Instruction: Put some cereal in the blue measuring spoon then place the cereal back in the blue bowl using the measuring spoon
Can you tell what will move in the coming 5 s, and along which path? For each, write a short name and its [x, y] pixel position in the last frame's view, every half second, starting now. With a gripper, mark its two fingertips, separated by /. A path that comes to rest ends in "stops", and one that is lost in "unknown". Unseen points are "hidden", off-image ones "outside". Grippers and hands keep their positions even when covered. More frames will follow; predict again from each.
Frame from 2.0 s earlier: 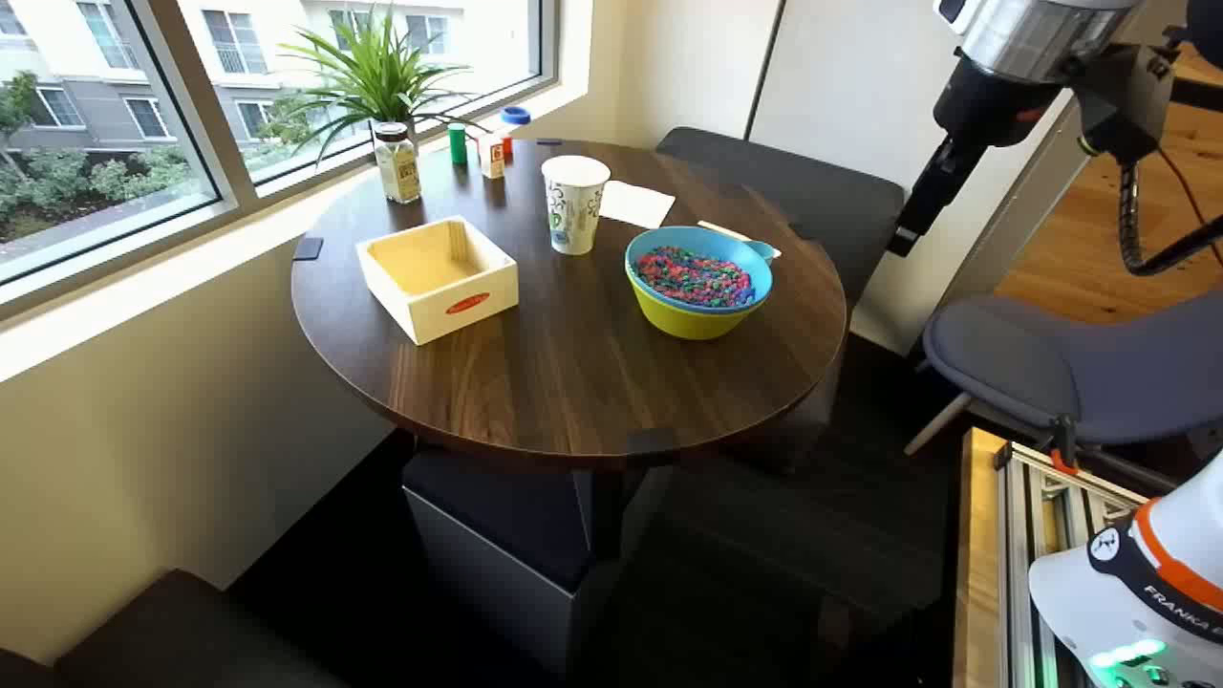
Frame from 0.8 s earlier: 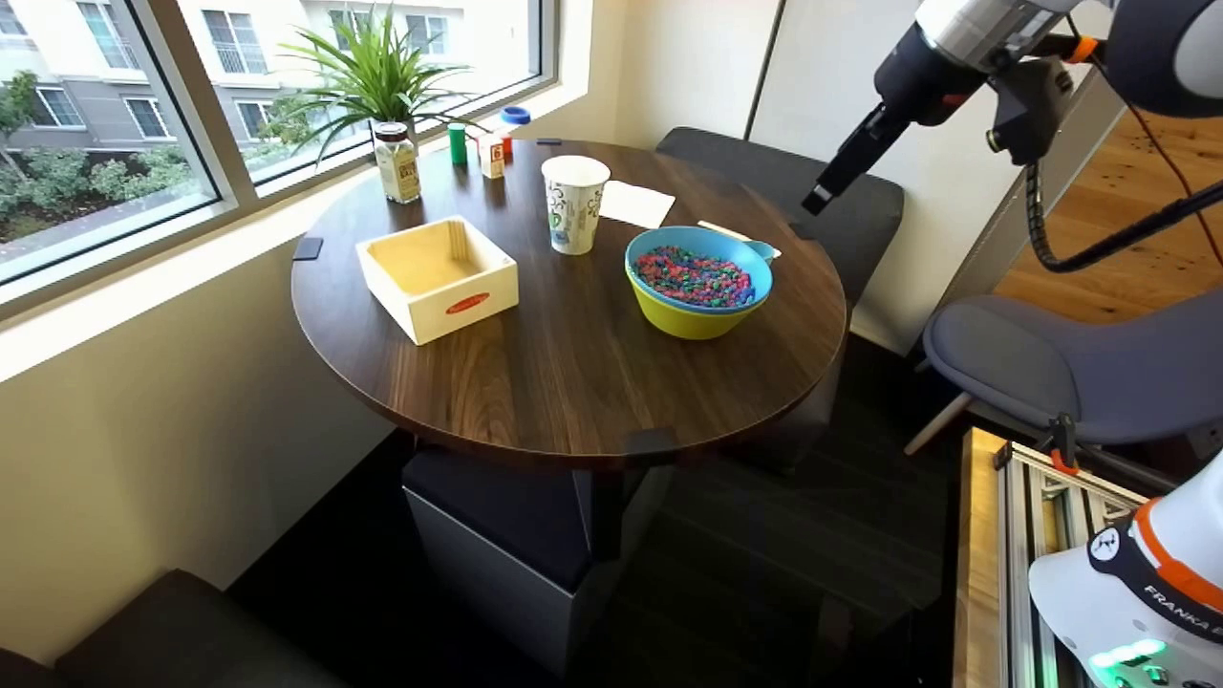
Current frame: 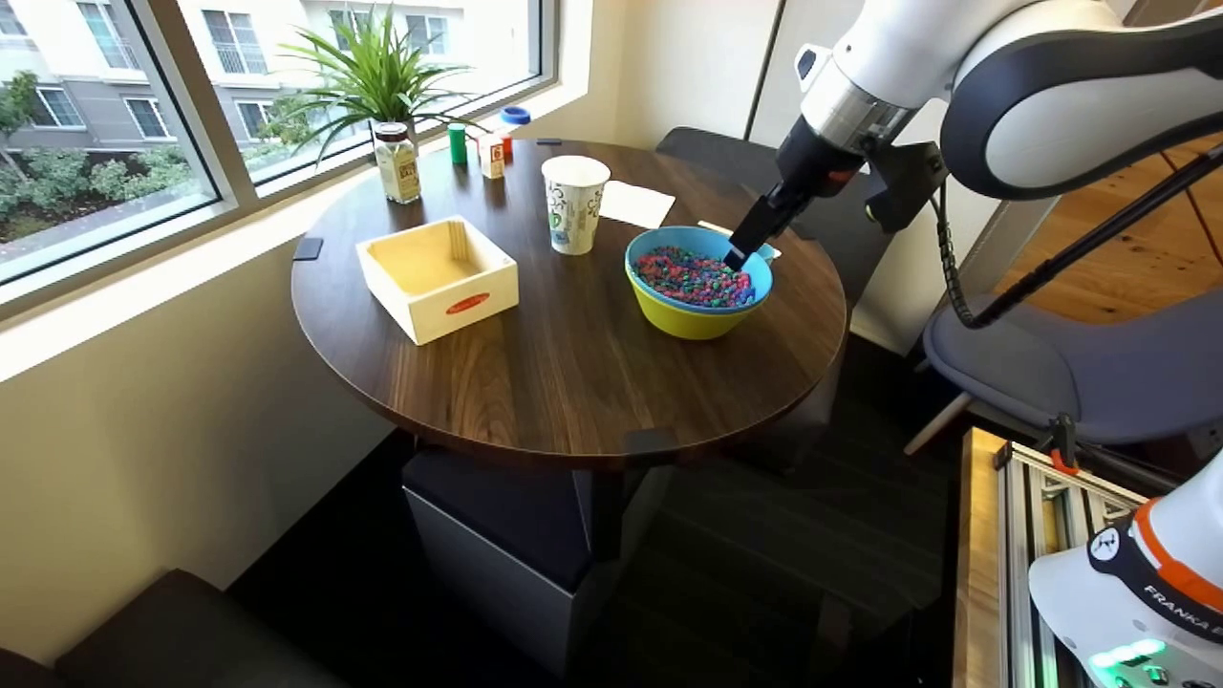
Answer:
colourful cereal pieces: [697, 285] [697, 285] [697, 285] [697, 285] [700, 281] [703, 275] [708, 240] [731, 228] [749, 233] hidden hidden
gripper: [768, 234]/[733, 265] [765, 239]/[729, 269] [740, 250]/[705, 276] [727, 266]/[698, 287] [713, 271]/[699, 281] [706, 274]/[704, 275] [705, 240]/[702, 242] [737, 223]/[735, 224] [755, 237]/[753, 237] [759, 243]/[756, 244] [769, 231]/[745, 240]

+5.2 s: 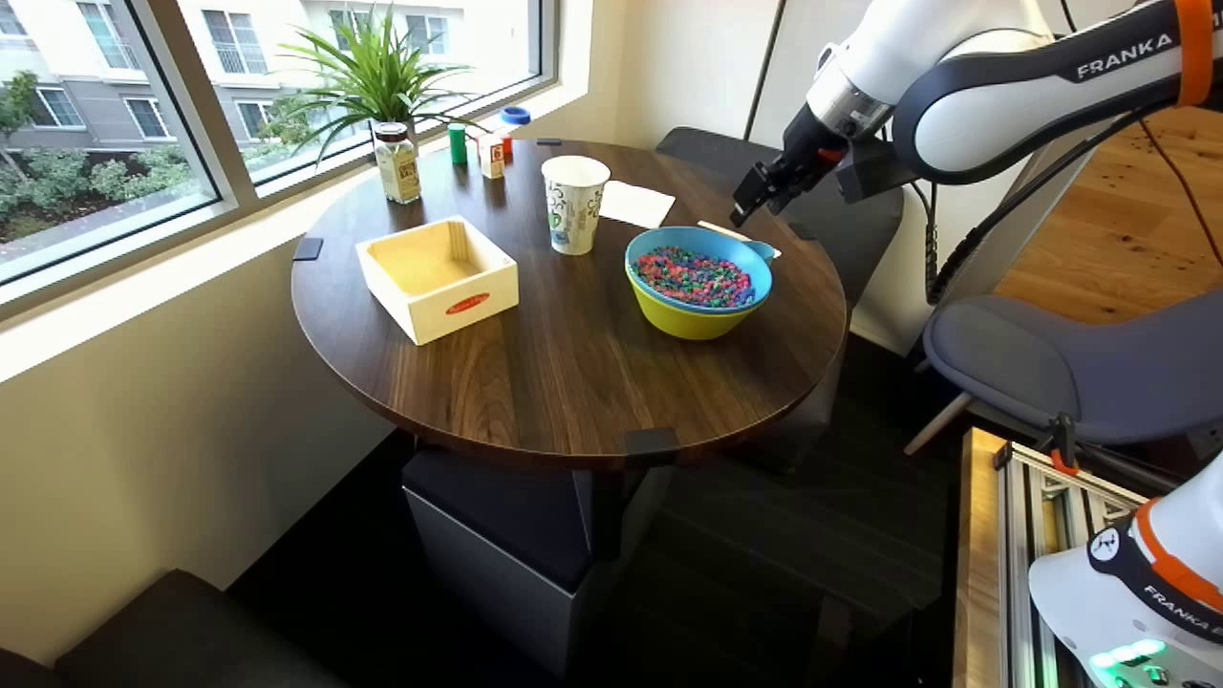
gripper: [770, 210]/[737, 222] [749, 174]/[707, 189] [714, 221]/[675, 239] [697, 258]/[673, 271] [689, 272]/[678, 279] [686, 274]/[681, 277] [691, 236]/[686, 239] [727, 201]/[722, 202] [755, 223]/[751, 224] [762, 239]/[757, 240] [761, 240]/[756, 241]

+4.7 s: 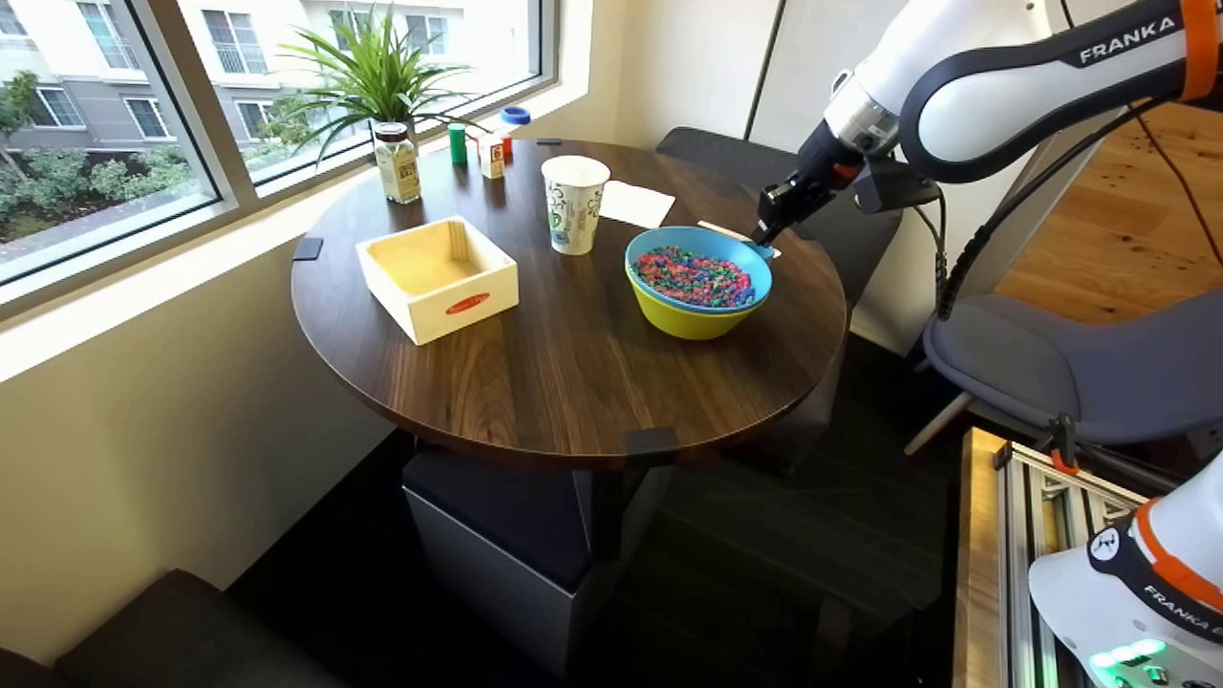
gripper: [762, 240]/[757, 241] [764, 240]/[752, 243] [772, 219]/[737, 224] [768, 211]/[728, 217] [749, 223]/[709, 231] [734, 231]/[702, 238] [727, 235]/[699, 242] [718, 241]/[700, 245] stops

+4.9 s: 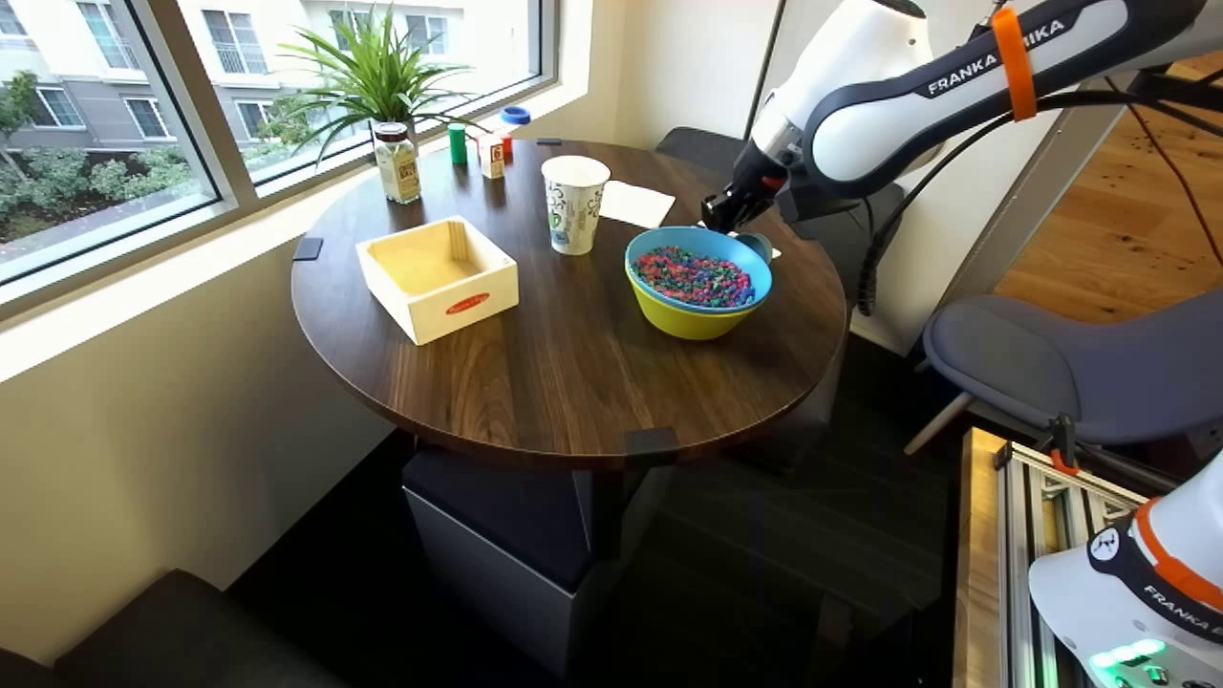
blue measuring spoon: [740, 243] [724, 215] [708, 187] [693, 164] [684, 171] [690, 167] [697, 158] [699, 158] [701, 157] [705, 161] [708, 174]
colourful cereal pieces: hidden hidden hidden [707, 189] [702, 197] [706, 198] [707, 211] [705, 240] [702, 269] stops
gripper: [709, 244]/[706, 245] [700, 220]/[697, 220] [685, 178]/[682, 178] [662, 151]/[659, 151] [650, 162]/[647, 165] [652, 163]/[650, 167] [666, 141]/[663, 146] [665, 136]/[662, 141] [665, 139]/[662, 144] [670, 145]/[666, 147] [680, 157]/[677, 158]

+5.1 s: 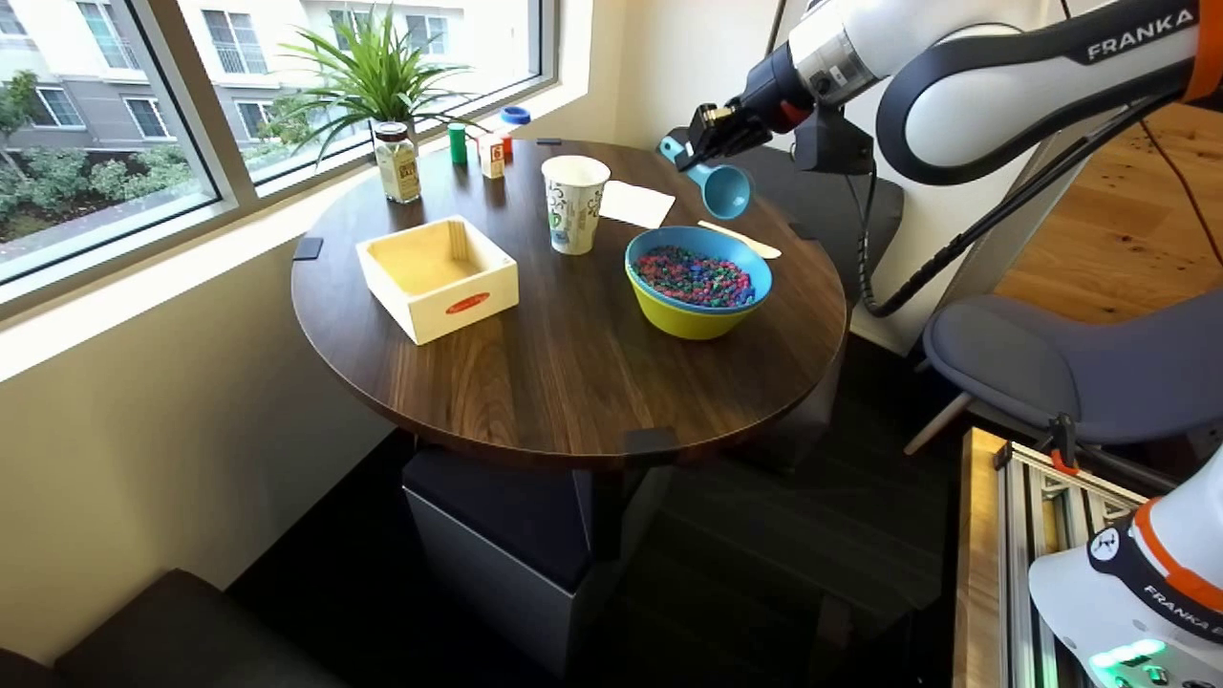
blue measuring spoon: [709, 180] [712, 181] [715, 185] [718, 190] [722, 194] [715, 206] [707, 219] [705, 228] [710, 233] stops
gripper: [683, 166]/[679, 166] [684, 166]/[680, 166] [698, 178]/[694, 177] [704, 174]/[700, 173] [704, 183]/[700, 181] [697, 192]/[694, 191] [689, 212]/[686, 210] [685, 226]/[680, 224] [699, 225]/[672, 215] [715, 204]/[674, 191] [722, 188]/[679, 178]

